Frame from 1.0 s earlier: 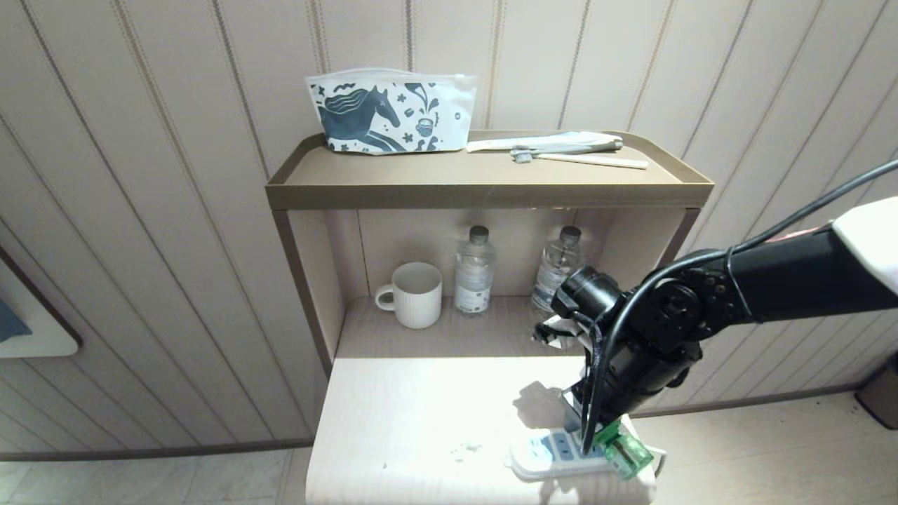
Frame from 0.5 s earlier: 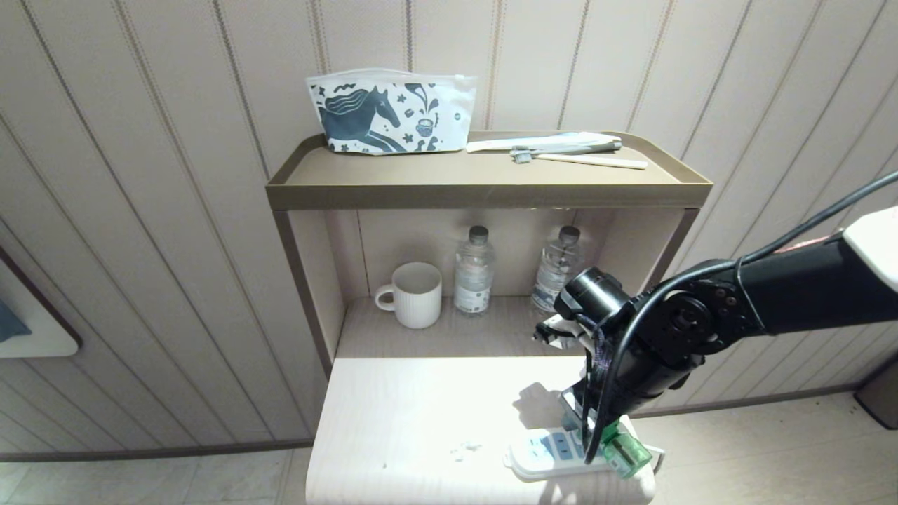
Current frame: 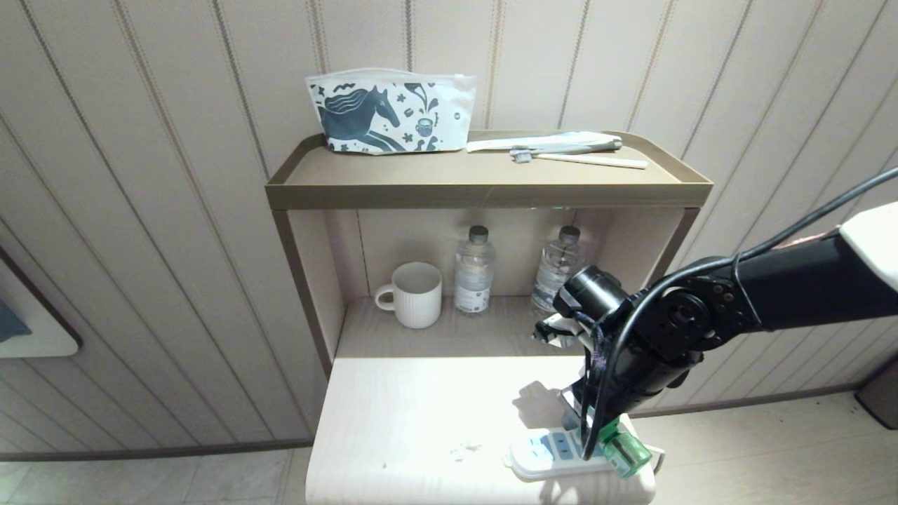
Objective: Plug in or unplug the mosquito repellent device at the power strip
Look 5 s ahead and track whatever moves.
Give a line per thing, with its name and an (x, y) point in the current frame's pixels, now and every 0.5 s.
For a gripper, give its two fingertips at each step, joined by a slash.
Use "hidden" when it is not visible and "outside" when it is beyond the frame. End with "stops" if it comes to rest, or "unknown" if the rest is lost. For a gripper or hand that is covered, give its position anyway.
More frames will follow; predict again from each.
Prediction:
green mosquito repellent device: (606, 435) (605, 426) (608, 426) (597, 422) stops
white power strip: (572, 449) (567, 439) (568, 439) (562, 436) stops
robot's right gripper: (569, 433)/(596, 413) (568, 420)/(596, 401) (570, 421)/(597, 401) (559, 416)/(586, 396) (555, 416)/(586, 394) (553, 414)/(598, 382) (588, 413)/(645, 371) (771, 442)/(805, 414) outside outside outside

